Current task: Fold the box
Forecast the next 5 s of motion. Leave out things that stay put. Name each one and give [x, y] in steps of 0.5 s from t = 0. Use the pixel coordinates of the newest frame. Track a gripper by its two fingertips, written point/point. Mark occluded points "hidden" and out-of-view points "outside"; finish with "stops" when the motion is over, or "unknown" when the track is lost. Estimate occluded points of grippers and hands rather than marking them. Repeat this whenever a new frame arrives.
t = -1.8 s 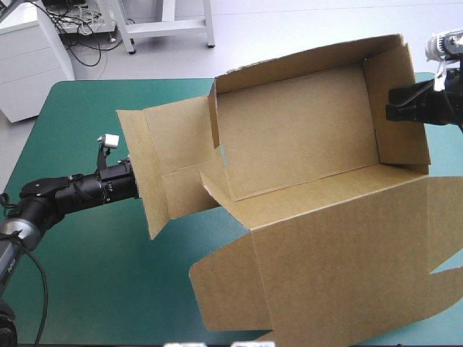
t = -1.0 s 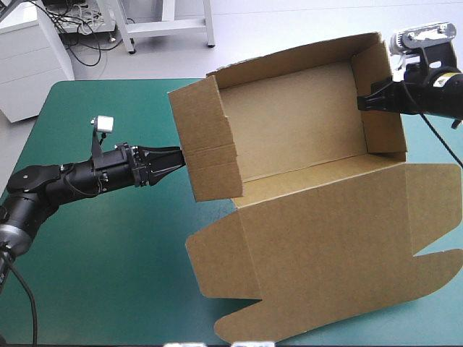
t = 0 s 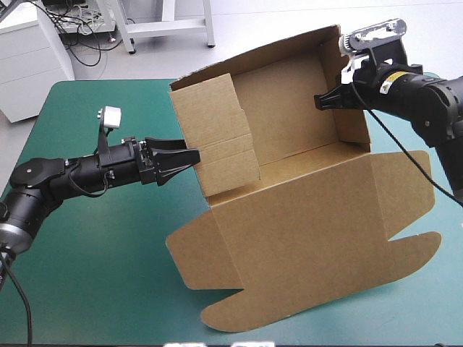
brown cardboard box: [298, 184] [277, 179] [276, 174] [266, 176] [265, 198] [263, 219] [262, 237] [261, 241] [260, 245] stops
left gripper: [199, 155]/[198, 147] [204, 132]/[191, 135] [211, 129]/[192, 133] [219, 127]/[190, 132] [223, 140]/[192, 142] [228, 152]/[194, 151] [231, 161]/[196, 160] [226, 162]/[197, 163] [222, 162]/[199, 166] [171, 160]/[152, 146] [126, 240]/[103, 210]
right gripper: [315, 102]/[340, 93] [308, 98]/[333, 91] [306, 96]/[332, 90] [301, 95]/[328, 90] [297, 111]/[324, 110] [293, 127]/[321, 130] [289, 141]/[316, 147] [287, 145]/[309, 153] [284, 149]/[301, 160] [291, 144]/[305, 154] [290, 145]/[303, 155]

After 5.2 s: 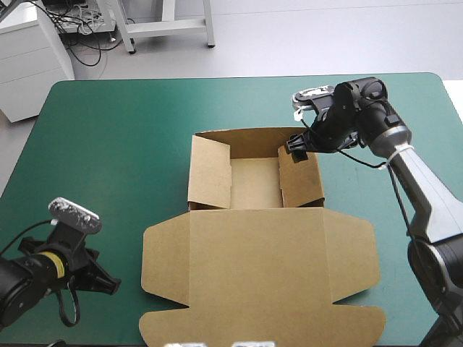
brown cardboard box: [260, 247] [268, 248] [281, 246] [320, 228] [363, 212] [401, 203] [404, 209] stops
left gripper: [119, 285]/[96, 255] [115, 297]/[95, 265] [111, 307]/[94, 273] [112, 307]/[95, 273] [112, 307]/[95, 273] [112, 307]/[95, 273] [112, 307]/[95, 273] [112, 307]/[95, 273] [113, 305]/[95, 270] [114, 300]/[98, 264] [116, 298]/[101, 259]
right gripper: [287, 147]/[300, 158] [282, 153]/[303, 163] [286, 154]/[314, 163] [328, 131]/[357, 139] [380, 115]/[409, 124] [438, 113]/[462, 127] [438, 120]/[462, 136] [446, 114]/[458, 128] [443, 81]/[462, 94] [390, 167]/[407, 163] [358, 262]/[373, 237]

